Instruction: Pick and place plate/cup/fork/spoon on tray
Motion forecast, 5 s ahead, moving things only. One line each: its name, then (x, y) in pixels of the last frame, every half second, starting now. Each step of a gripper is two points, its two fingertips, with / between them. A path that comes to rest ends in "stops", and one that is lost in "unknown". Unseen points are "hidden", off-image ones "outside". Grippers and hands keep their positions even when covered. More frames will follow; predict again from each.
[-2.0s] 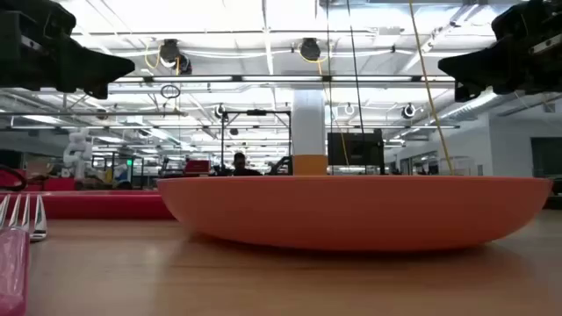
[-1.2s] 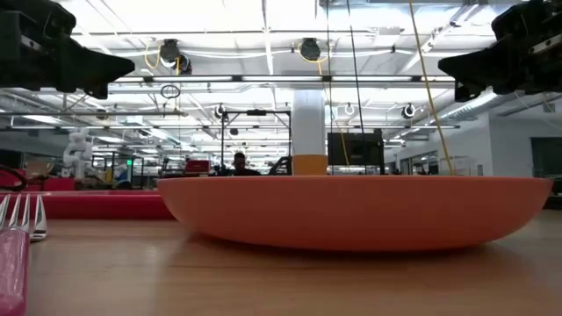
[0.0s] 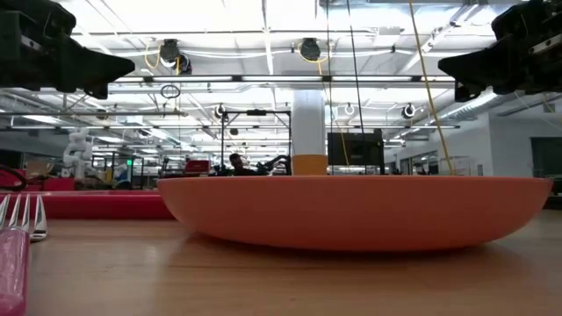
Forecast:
robot's left gripper: (132, 66)/(130, 64) (132, 66)/(130, 64) (132, 66)/(130, 64) (132, 65)/(130, 63) (134, 66)/(132, 65) (135, 64)/(133, 61) (147, 4)/(146, 1) (190, 24)/(188, 22) (218, 57)/(216, 56) (220, 66)/(219, 65) (222, 80)/(220, 79)
robot's right gripper: (439, 70)/(439, 70) (439, 68)/(439, 68) (430, 53)/(430, 53) outside outside (332, 27)/(332, 27) (327, 78)/(327, 78) (328, 133)/(328, 133) (321, 111)/(321, 111) (325, 121)/(325, 121) (313, 152)/(314, 150)

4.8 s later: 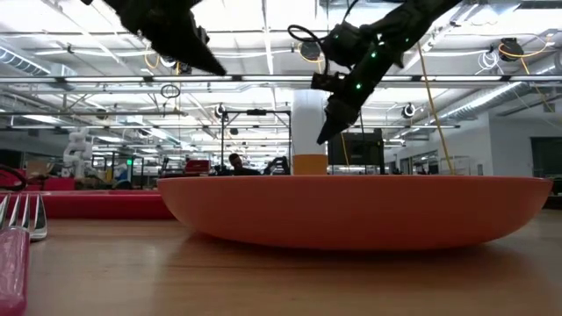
orange cup: (310, 177) (314, 175) (305, 162) (275, 124) (253, 110) (244, 139) (237, 164) (239, 170) (238, 171) (239, 171) (234, 174)
robot's left gripper: (223, 76)/(221, 75) (223, 78)/(221, 78) (226, 74)/(225, 74) (210, 91)/(209, 91) (188, 100)/(186, 99) (175, 92)/(172, 91) (176, 92)/(173, 90) (178, 91)/(175, 89) (183, 86)/(180, 84) stops
robot's right gripper: (318, 142)/(318, 140) (313, 157)/(314, 155) (308, 150)/(308, 150) (267, 96)/(267, 96) (247, 96)/(247, 96) (240, 129)/(240, 129) (241, 149)/(241, 149) stops

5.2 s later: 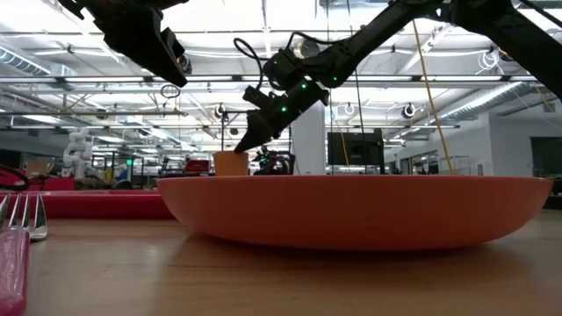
orange plate: (355, 212) (355, 212) (355, 212) (355, 212) (355, 212) (355, 212) (355, 212) (355, 212) (355, 210) (364, 198) (411, 154)
robot's left gripper: (184, 85)/(182, 83) (184, 85)/(181, 83) (184, 85)/(182, 83) (189, 80)/(186, 78) (190, 79)/(188, 77) (204, 64)/(202, 62) (207, 92)/(194, 88) (187, 164)/(129, 177) (176, 184)/(153, 192) (194, 161)/(191, 162) (222, 3)/(222, 3)
robot's right gripper: (239, 150)/(242, 150) (233, 144)/(236, 143) (221, 143)/(221, 142) (228, 166)/(229, 166) (229, 165)/(231, 165) (258, 124)/(258, 125) (312, 80)/(311, 82) (340, 30)/(339, 34) (346, 21)/(344, 25) stops

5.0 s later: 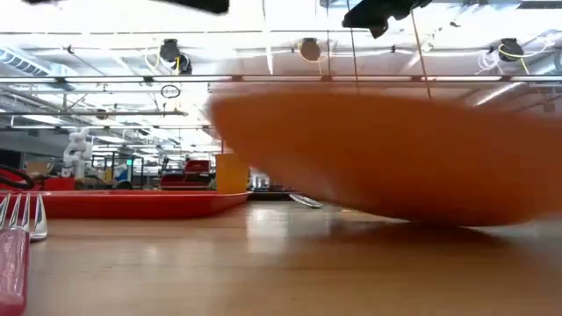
orange plate: (411, 154) (358, 206) (365, 212) (374, 175) (350, 87) (258, 51) (188, 92) (152, 140) (148, 168) (153, 180) (160, 182)
robot's left gripper: (222, 3)/(222, 3) outside (187, 161)/(131, 181) (177, 207)/(170, 211) (231, 88)/(227, 90) (170, 52)/(169, 53) (130, 92)/(128, 92) (109, 143)/(108, 143) (113, 165)/(112, 165) (123, 179)/(123, 179) (136, 175)/(134, 177)

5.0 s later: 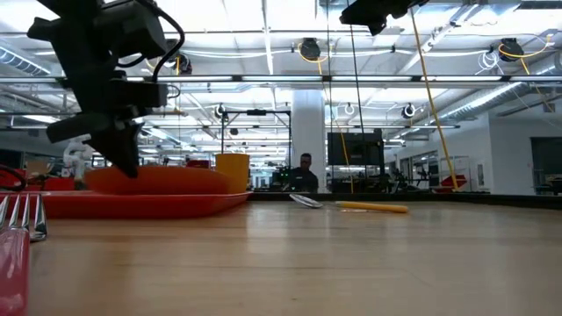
orange plate: (160, 182) (159, 189) (159, 194) stops
fork with red handle: (15, 253) (15, 253) (15, 253) (15, 253) (15, 253) (15, 253) (15, 253) (15, 253) (25, 253) (62, 255) (110, 202)
robot's left gripper: (136, 175)/(134, 177) (145, 172)/(142, 175) (155, 144)/(151, 141) (135, 76)/(117, 68) (77, 71)/(38, 58) (38, 83)/outside (29, 121)/outside (68, 143)/outside (65, 207)/outside (31, 243)/outside (82, 205)/(80, 206)
robot's right gripper: (342, 15)/(340, 19) (342, 15)/(340, 19) (342, 16)/(340, 20) (336, 17)/(335, 21) (331, 3)/(330, 9) (328, 0)/(327, 6) (323, 10)/(322, 16) stops

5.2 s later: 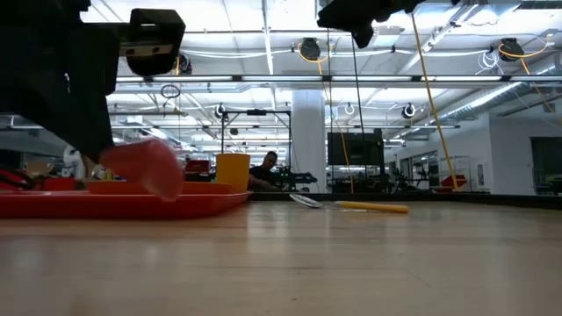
fork with red handle: (132, 165) (144, 4) hidden hidden hidden hidden hidden (233, 14) (244, 57) (251, 81) (252, 84)
robot's left gripper: (108, 154)/(106, 155) outside outside outside outside outside outside outside outside (243, 28)/(242, 31) (236, 41)/(235, 42)
robot's right gripper: (319, 16)/(319, 22) (293, 33)/(291, 38) (241, 2)/(236, 10) outside outside outside outside (242, 47)/(242, 47) (265, 120)/(265, 120) (275, 132)/(275, 132) (276, 133)/(276, 133)

